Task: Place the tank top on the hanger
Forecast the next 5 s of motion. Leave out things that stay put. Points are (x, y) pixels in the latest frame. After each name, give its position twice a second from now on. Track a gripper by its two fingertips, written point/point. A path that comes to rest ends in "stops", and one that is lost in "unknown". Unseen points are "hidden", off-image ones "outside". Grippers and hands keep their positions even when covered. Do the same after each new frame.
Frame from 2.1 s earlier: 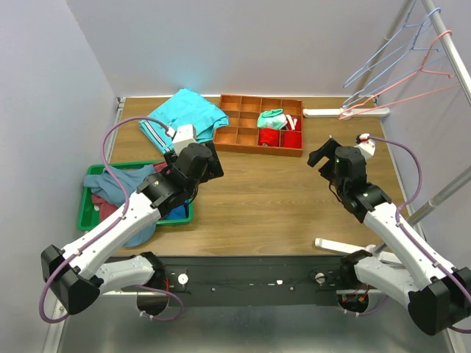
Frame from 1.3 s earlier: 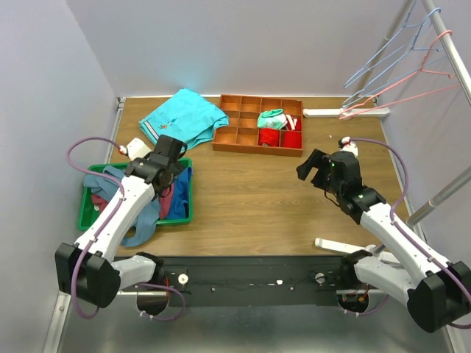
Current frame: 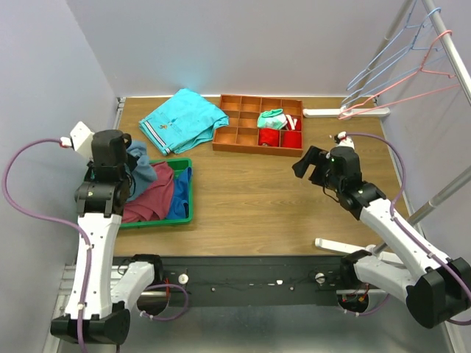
blue-gray tank top: (131, 171) (219, 129) (256, 199) (250, 217) (250, 217) (249, 210) (241, 166) (235, 143) (240, 165) (246, 188) (246, 188)
robot's left gripper: (126, 155)/(126, 155) (211, 115)/(211, 115) (222, 211)/(241, 216) (204, 193)/(219, 190) (203, 197)/(215, 196) (209, 193)/(209, 193) (197, 120)/(197, 120) (185, 83)/(185, 83) (207, 170)/(217, 170) (237, 151)/(256, 156) (311, 101)/(323, 111)
robot's right gripper: (295, 166)/(315, 173) (295, 154)/(316, 161) (291, 167)/(312, 172) (247, 194)/(266, 192) (249, 196)/(262, 195) (254, 196)/(254, 196) (257, 123)/(257, 123) (290, 80)/(290, 80) (276, 183)/(291, 185) (277, 208)/(299, 212) (281, 206)/(301, 212)

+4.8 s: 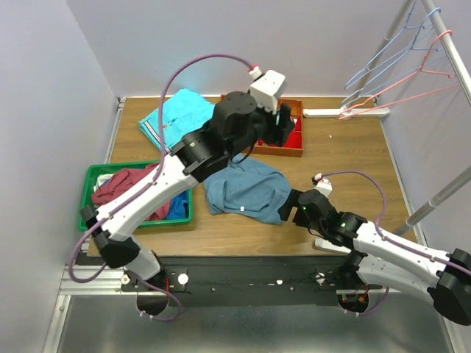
pink wire hanger: (412, 83) (413, 83) (412, 77) (411, 74) stops
robot's left gripper: (277, 115)/(293, 124) (336, 114)/(343, 123) (342, 106)/(347, 113) (341, 110)/(345, 115) (338, 116)/(342, 122) (331, 114)/(336, 121) (325, 99)/(332, 108) (332, 95)/(341, 108) (341, 100)/(349, 112) (345, 102)/(348, 104) (349, 102)/(349, 102)
robot's right gripper: (280, 210)/(300, 215) (284, 201)/(304, 208) (286, 200)/(306, 207) (287, 201)/(307, 208) (287, 202)/(307, 208) (287, 202)/(307, 208) (287, 202)/(307, 209) (287, 202)/(307, 209) (287, 203)/(308, 209) stops

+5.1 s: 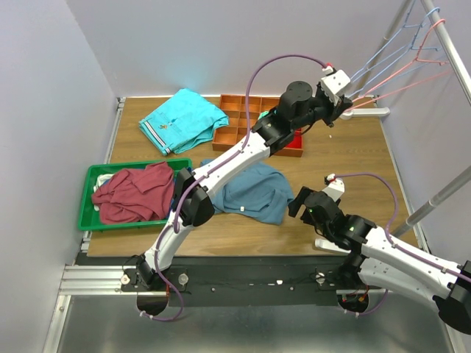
pink wire hanger: (410, 72) (410, 71) (411, 67) (412, 61) (399, 68) (354, 82) (291, 100) (232, 137) (218, 170) (233, 184) (239, 191)
robot's left gripper: (350, 102)/(350, 102) (348, 106)/(350, 108) (349, 107)/(349, 107) (350, 97)/(350, 97) (337, 107)/(337, 107) (307, 117)/(307, 117) (237, 147)/(237, 147) (190, 184)/(190, 184) (174, 206)/(174, 206) (190, 213)/(190, 213) (194, 214)/(194, 214)
robot's right gripper: (290, 204)/(311, 211) (290, 204)/(311, 211) (291, 204)/(312, 211) (291, 202)/(312, 209) (292, 199)/(314, 206) (296, 194)/(318, 201) (289, 190)/(310, 195) (272, 199)/(291, 202) (269, 191)/(280, 192) (277, 196)/(280, 196) (279, 194)/(284, 194)

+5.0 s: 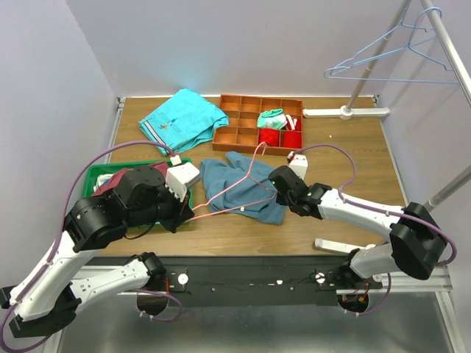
pink wire hanger: (240, 191) (233, 188) (235, 196) (240, 198) (250, 194) (261, 194) (266, 194) stops
robot's left gripper: (195, 214)/(195, 214) (189, 216)/(189, 216) (191, 220)/(191, 220) (196, 219)/(196, 219) (202, 219)/(202, 219) (221, 218)/(221, 218) (228, 216)/(228, 216) (230, 218)/(230, 218) (231, 219)/(231, 219) (227, 213)/(236, 219) (217, 186)/(230, 187)
robot's right gripper: (280, 194)/(283, 194) (271, 193)/(283, 194) (278, 194)/(278, 194) (281, 189)/(281, 189) (281, 185)/(281, 185) (284, 183)/(284, 183) (284, 181)/(288, 181) (272, 177)/(289, 176) (270, 174)/(278, 173) (279, 171)/(279, 171) (281, 173)/(281, 173)

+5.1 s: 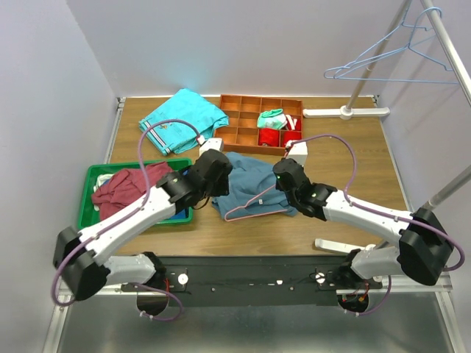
pink wire hanger: (269, 195) (269, 195) (269, 195) (269, 195) (269, 193) (267, 189) (265, 187) (264, 184) (263, 182) (263, 178) (258, 177)
robot's left gripper: (216, 184)/(227, 185) (220, 184)/(231, 185) (225, 183)/(233, 183) (227, 185)/(227, 185) (222, 188)/(222, 188) (218, 194)/(218, 194) (222, 193)/(222, 193) (222, 191)/(222, 191) (218, 194)/(218, 194) (222, 190)/(222, 190) (220, 194)/(220, 194)
robot's right gripper: (281, 173)/(281, 173) (282, 173)/(282, 173) (283, 173)/(283, 173) (285, 173)/(285, 173) (290, 173)/(290, 173) (290, 169)/(290, 169) (287, 165)/(287, 165) (287, 162)/(287, 162) (288, 161)/(288, 161) (286, 155)/(286, 155) (282, 154)/(282, 154)

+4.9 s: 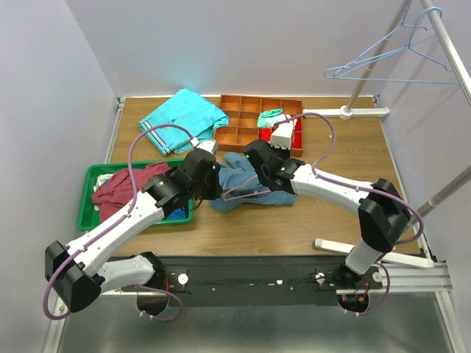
pink wire hanger: (258, 177) (256, 176) (256, 175) (252, 173) stops
robot's left gripper: (222, 190)/(222, 190) (214, 203)/(214, 203) (225, 184)/(225, 184) (235, 164)/(235, 164) (221, 162)/(230, 161) (209, 174)/(224, 180) (227, 170)/(240, 179) (225, 173)/(237, 180) (225, 185)/(235, 192) (230, 189)/(232, 190) (230, 190)/(230, 190)
robot's right gripper: (283, 154)/(283, 154) (281, 154)/(281, 154) (280, 152)/(280, 152) (270, 144)/(270, 144) (269, 140)/(269, 140) (268, 142)/(268, 142) (267, 143)/(267, 143) (266, 145)/(266, 145) (265, 144)/(265, 144) (264, 144)/(264, 144) (259, 142)/(262, 142)

